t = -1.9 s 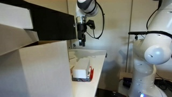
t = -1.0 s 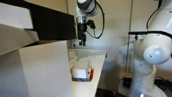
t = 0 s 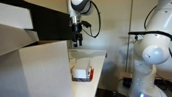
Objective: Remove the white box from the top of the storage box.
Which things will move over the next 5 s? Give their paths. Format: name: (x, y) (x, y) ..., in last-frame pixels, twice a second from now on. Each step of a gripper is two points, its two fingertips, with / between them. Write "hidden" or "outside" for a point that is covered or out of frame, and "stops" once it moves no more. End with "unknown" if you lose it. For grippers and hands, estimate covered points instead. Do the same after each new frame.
long white cardboard box: (10, 15) (10, 15) (10, 15) (10, 15) (10, 15) (10, 15) (10, 15) (10, 15) (10, 15) (10, 15) (15, 15)
gripper: (81, 46)/(76, 47) (71, 47)/(63, 49) (57, 32)/(48, 33) (47, 22)/(37, 23) (38, 9)/(28, 4) (31, 2)/outside (22, 3)/outside outside outside outside outside

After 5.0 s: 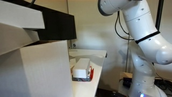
long white cardboard box: (15, 15) (16, 15) (16, 15) (16, 15) (17, 15) (18, 15) (20, 16) (22, 16) (24, 17) (27, 18) (27, 18)
gripper: outside outside outside outside outside outside/(5, 3) outside/(10, 3) outside/(16, 6) (9, 15)/(24, 9) (16, 17)/(29, 11) (15, 17)/(26, 11)

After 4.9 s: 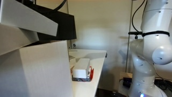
long white cardboard box: (27, 18) (27, 18) (27, 18) (27, 17) (26, 16) (22, 15) (15, 13) (7, 11) (9, 12) stops
gripper: (15, 17)/(27, 11) (17, 18)/(27, 11) (19, 19)/(25, 15) (19, 19)/(20, 19) (15, 24)/(15, 23) (6, 24)/(8, 23) outside outside outside outside outside

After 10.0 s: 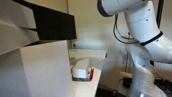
long white cardboard box: (9, 13) (9, 13) (9, 13) (9, 13) (9, 13) (9, 13) (10, 13) (10, 13) (12, 13) (13, 13) (11, 14)

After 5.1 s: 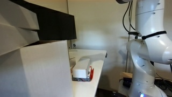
long white cardboard box: (11, 14) (10, 15) (9, 15) (9, 15) (9, 15) (9, 15) (11, 14) (16, 11) (30, 11) (49, 12) (62, 18)
gripper: outside outside outside outside outside outside outside outside (9, 13)/(21, 9) (40, 13)/(47, 9) (56, 31)/(58, 31)

